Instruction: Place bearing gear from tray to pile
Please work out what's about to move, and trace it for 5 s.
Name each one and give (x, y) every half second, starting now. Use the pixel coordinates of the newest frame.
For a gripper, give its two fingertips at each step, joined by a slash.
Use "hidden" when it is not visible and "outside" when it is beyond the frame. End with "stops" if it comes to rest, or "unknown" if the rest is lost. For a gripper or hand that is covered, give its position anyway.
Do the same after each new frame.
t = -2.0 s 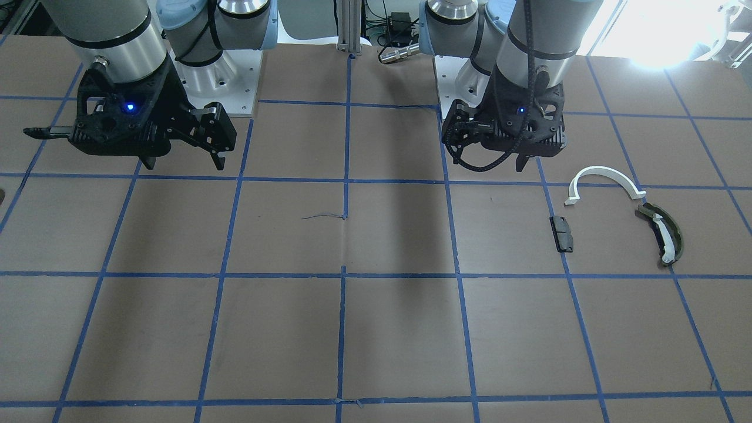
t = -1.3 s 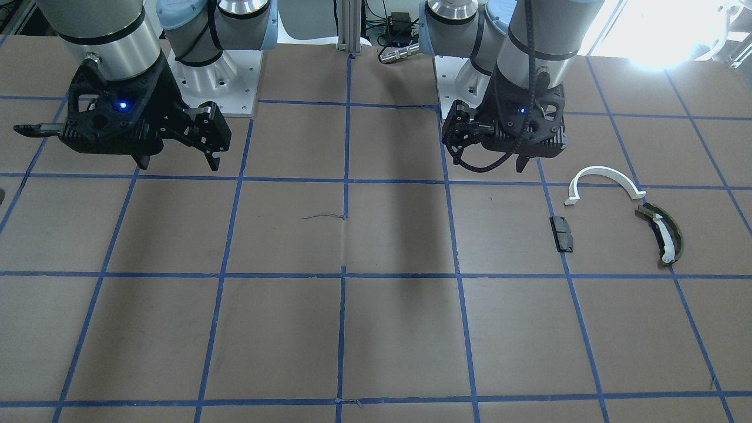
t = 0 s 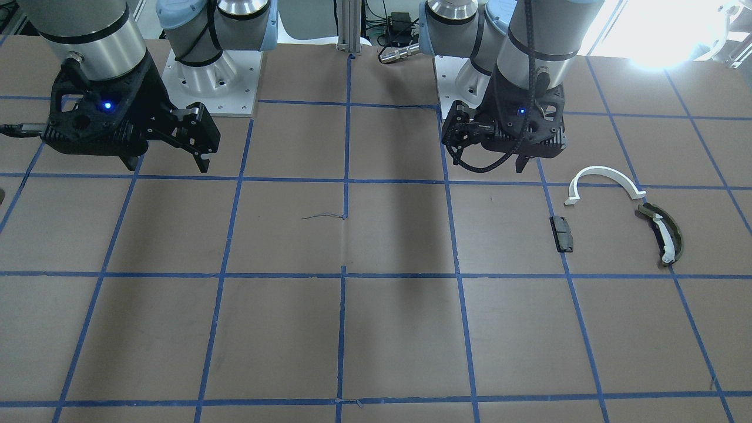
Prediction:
robot's right gripper: (204, 167)/(138, 165) (188, 168)/(121, 167) (172, 169)/(104, 168) (79, 171)/(5, 177) outside outside outside outside outside outside outside

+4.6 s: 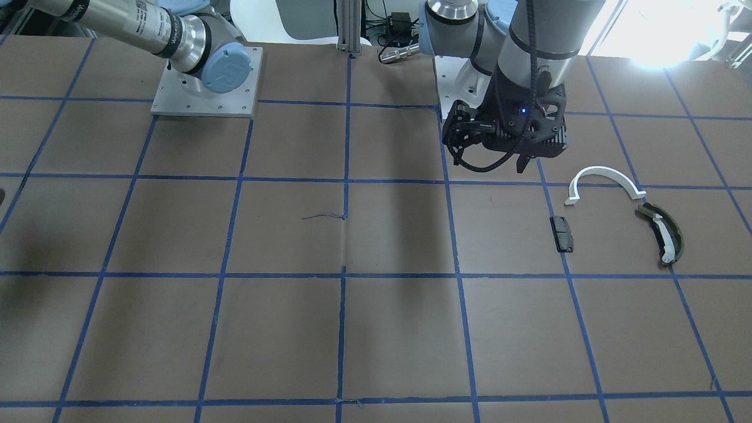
robot's right gripper: outside outside outside outside outside outside (104, 242)/(89, 239) (290, 276)/(277, 271) (342, 271)/(331, 267) (346, 271)/(322, 264) (266, 253)/(216, 245)

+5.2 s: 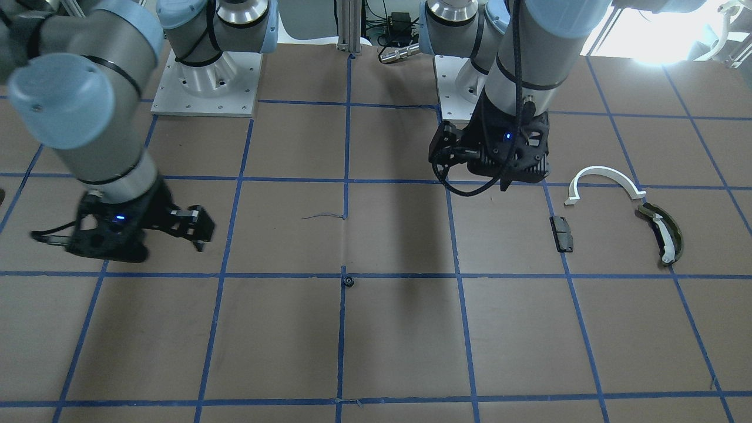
robot's left gripper: (497, 187)/(442, 179) (425, 230)/(375, 220) (390, 255)/(344, 250) (376, 268)/(332, 266) (375, 279)/(333, 279) (373, 281)/(335, 283) (361, 284)/(344, 285) (359, 288)/(348, 288) (427, 289)/(415, 287) (541, 274)/(529, 272) (615, 249)/(604, 246)
robot's right gripper: (202, 246)/(147, 241) (22, 220)/outside outside outside outside outside outside outside outside outside outside

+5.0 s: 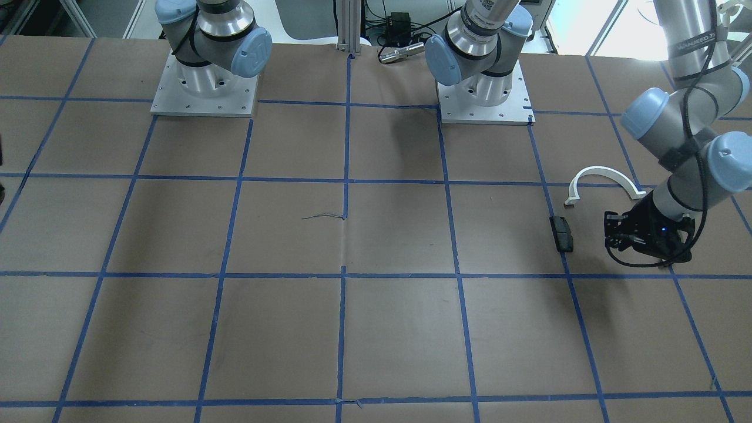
robot's left gripper: (617, 248)/(606, 245) (609, 230)/(599, 227) (623, 231)/(600, 224) (637, 250)/(595, 234) (607, 265)/(563, 246) (568, 280)/(522, 261) (470, 281)/(423, 268) (385, 280)/(341, 274) (379, 282)/(337, 278) (374, 279)/(339, 277) (366, 275)/(336, 273)
robot's right gripper: outside (162, 204)/(148, 208) (302, 233)/(290, 235) (348, 253)/(337, 255) (360, 260)/(343, 263) (334, 248)/(285, 257) (229, 198)/(168, 203) (203, 176)/(141, 179) (201, 159)/(140, 157) (201, 160)/(141, 156) (205, 165)/(145, 161)

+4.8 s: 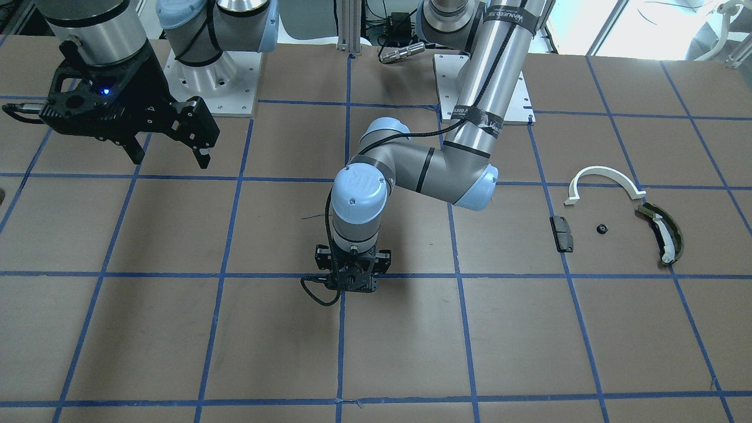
robot's left gripper: (368, 277)/(336, 275) (365, 275)/(338, 273) (358, 274)/(345, 273) (365, 270)/(354, 269) (445, 255)/(434, 253) (568, 244)/(556, 240) (598, 237)/(588, 234) (594, 233)/(584, 231) (593, 233)/(583, 231) (594, 232)/(584, 230) (614, 234)/(584, 228)

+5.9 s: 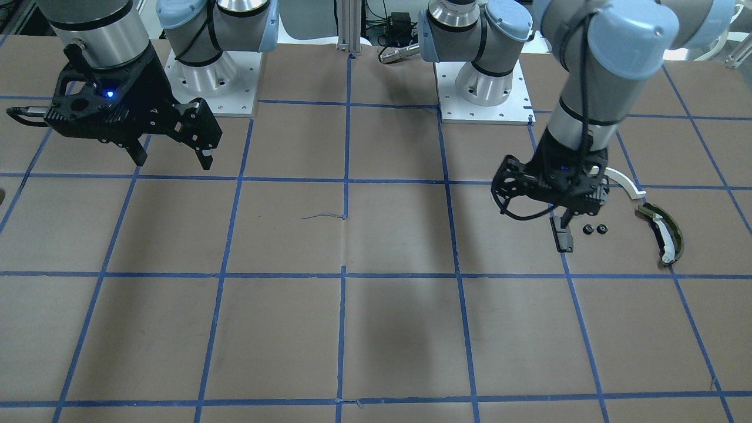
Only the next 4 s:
robot's left gripper: (559, 225)/(504, 212) (501, 182)/(442, 173) (527, 188)/(470, 183) (531, 189)/(474, 185) (533, 190)/(476, 186) (533, 190)/(476, 186) (535, 188)/(477, 184) (537, 183)/(478, 178) (537, 181)/(479, 177)

